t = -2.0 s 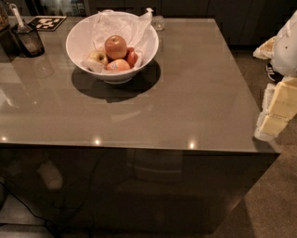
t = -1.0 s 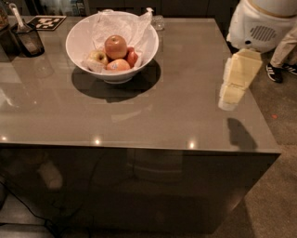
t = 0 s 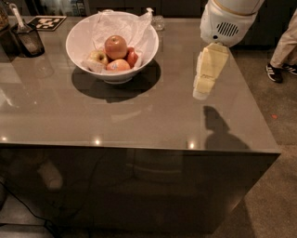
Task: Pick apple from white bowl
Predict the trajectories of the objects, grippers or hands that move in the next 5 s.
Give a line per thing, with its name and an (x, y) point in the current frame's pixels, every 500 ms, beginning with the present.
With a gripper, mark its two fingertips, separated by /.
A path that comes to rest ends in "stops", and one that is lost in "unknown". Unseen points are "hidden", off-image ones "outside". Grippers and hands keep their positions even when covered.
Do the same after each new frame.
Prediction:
robot gripper: (199, 97)/(198, 80) (171, 78)/(171, 61) (144, 61)/(144, 45) (137, 58)/(137, 42) (125, 54)/(125, 38) (116, 52)/(116, 36) (112, 48)/(112, 33) (111, 49)/(111, 34) (110, 50)/(111, 36) (111, 54)/(111, 40) (115, 61)/(116, 46)

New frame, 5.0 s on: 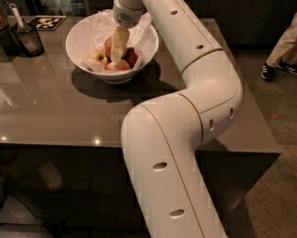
large red apple: (116, 47) (116, 47) (116, 47) (116, 47) (115, 47) (115, 47) (115, 46) (113, 44) (110, 41) (107, 37) (100, 31)
robot gripper: (115, 61)/(116, 46) (116, 65)/(117, 49) (116, 66)/(117, 51) (115, 64)/(116, 50) (115, 64)/(116, 50) (115, 63)/(116, 49) (115, 63)/(116, 49) (112, 59)/(114, 45) (110, 55)/(112, 41) (107, 49)/(109, 36) (101, 44)/(103, 30)

